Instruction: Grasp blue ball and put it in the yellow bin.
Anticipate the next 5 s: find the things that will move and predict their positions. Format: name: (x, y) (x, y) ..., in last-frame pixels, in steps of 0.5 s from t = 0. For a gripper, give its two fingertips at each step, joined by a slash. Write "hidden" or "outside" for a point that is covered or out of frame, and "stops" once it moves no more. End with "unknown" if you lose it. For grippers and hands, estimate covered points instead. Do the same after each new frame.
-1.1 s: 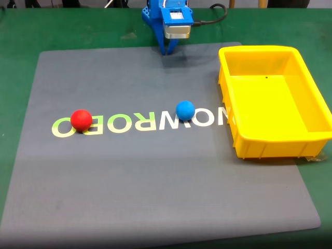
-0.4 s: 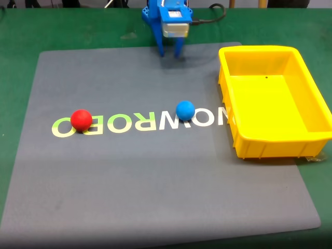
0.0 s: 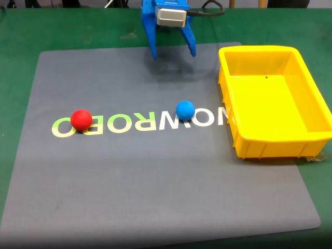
blue ball: (185, 110) (185, 110) (185, 110) (210, 86) (234, 62) (258, 38) (266, 56) (274, 73) (278, 81) stops
blue robot gripper: (155, 59)/(194, 56) (161, 91)/(203, 86) (165, 113)/(204, 108) (194, 91)/(226, 87) (223, 69)/(248, 65) (252, 47)/(270, 43) (258, 44)/(282, 35) (264, 41)/(293, 27) (233, 46)/(254, 36) (177, 57)/(182, 56) (174, 56)/(179, 55)

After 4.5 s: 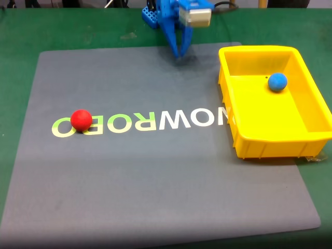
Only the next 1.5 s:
blue robot gripper: (177, 57)/(182, 56) (174, 56)/(179, 55) (171, 55)/(176, 54) (168, 54)/(173, 53)

